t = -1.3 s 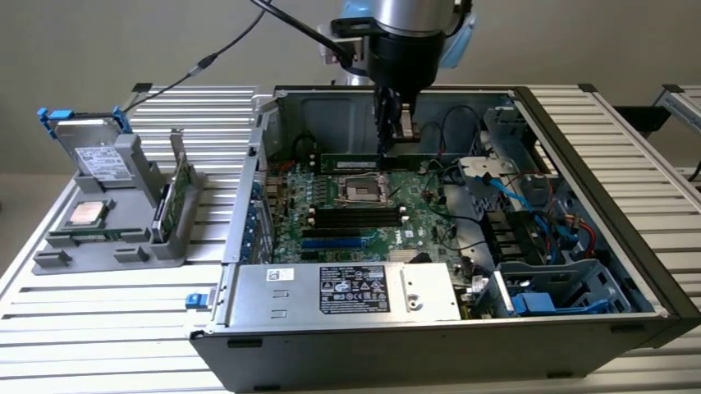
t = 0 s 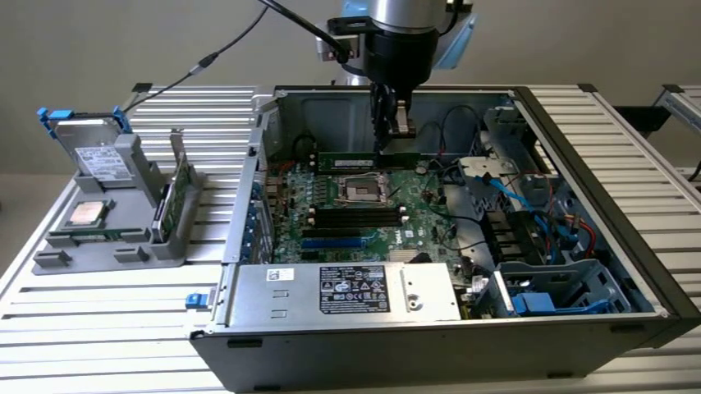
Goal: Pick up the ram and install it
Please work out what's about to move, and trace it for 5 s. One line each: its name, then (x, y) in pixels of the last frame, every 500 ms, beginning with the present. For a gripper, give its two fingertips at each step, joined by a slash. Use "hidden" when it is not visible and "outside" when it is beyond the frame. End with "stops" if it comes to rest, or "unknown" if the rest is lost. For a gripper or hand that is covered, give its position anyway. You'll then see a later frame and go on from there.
green RAM stick: (368, 162) (367, 164) (366, 167) (366, 169) (365, 172) (364, 177) (363, 181) (362, 184) (361, 188) (361, 190) (360, 194)
gripper: (381, 161)/(382, 163) (381, 161)/(382, 163) (380, 162)/(381, 164) (377, 167)/(378, 169) (376, 171)/(377, 173) (376, 176)/(376, 178) (375, 180)/(376, 182) (374, 184)/(375, 186) (373, 186)/(374, 188) (373, 189)/(373, 191) (370, 192)/(371, 194)

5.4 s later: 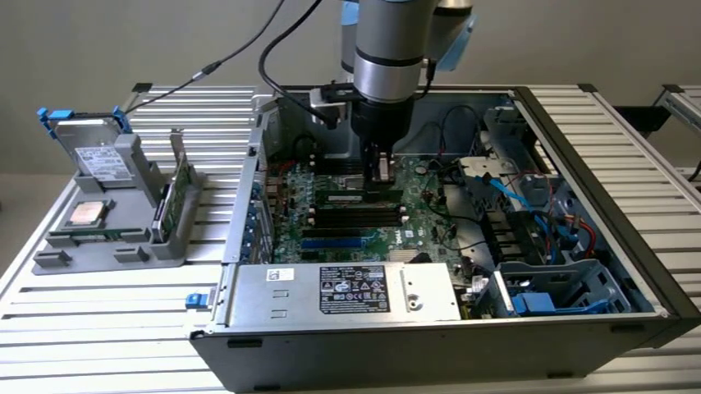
green RAM stick: (359, 197) (358, 198) (358, 199) (358, 201) (358, 204) (358, 207) (358, 210) stops
gripper: (369, 195)/(369, 197) (369, 197)/(369, 199) (368, 198)/(369, 200) (369, 200)/(369, 202) (369, 203)/(370, 205) (369, 206)/(369, 208) (368, 210)/(369, 212) stops

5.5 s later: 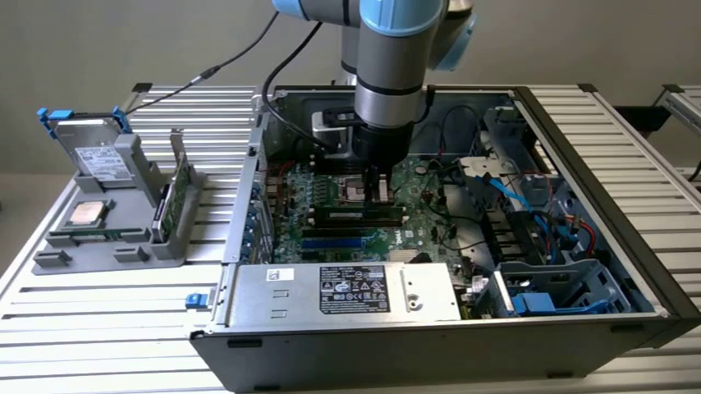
gripper: (369, 213)/(370, 215) (369, 213)/(370, 215) (369, 213)/(370, 215) (369, 214)/(370, 216) (369, 214)/(369, 216) (369, 213)/(370, 217) (368, 208)/(371, 221) (366, 204)/(370, 221) stops

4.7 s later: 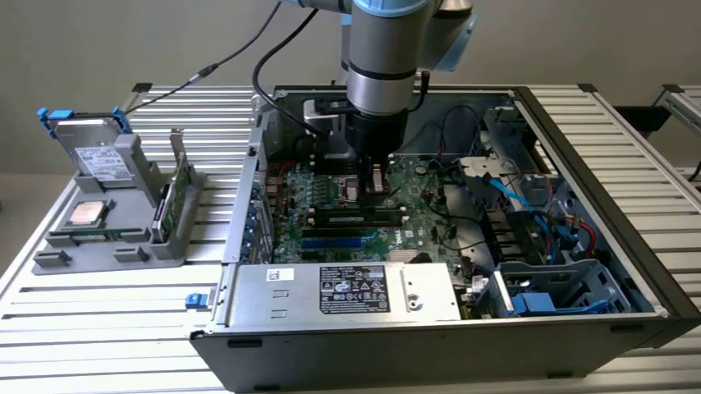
gripper: (363, 200)/(366, 213) (364, 206)/(365, 207) (364, 207)/(364, 207) (364, 207)/(364, 207) (364, 207)/(364, 207) (368, 207)/(368, 207) (379, 206)/(379, 206) stops

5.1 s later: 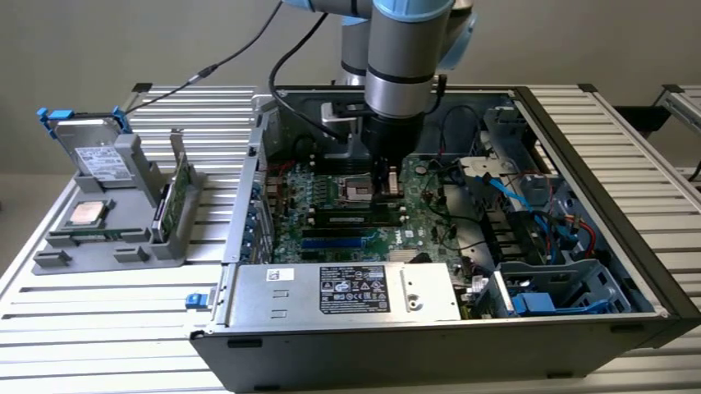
gripper: (377, 208)/(377, 208) (369, 208)/(369, 208) (361, 207)/(361, 207) (357, 207)/(357, 207) (356, 209)/(356, 209) (356, 210)/(356, 210) (356, 208)/(356, 208) (360, 206)/(360, 206) stops

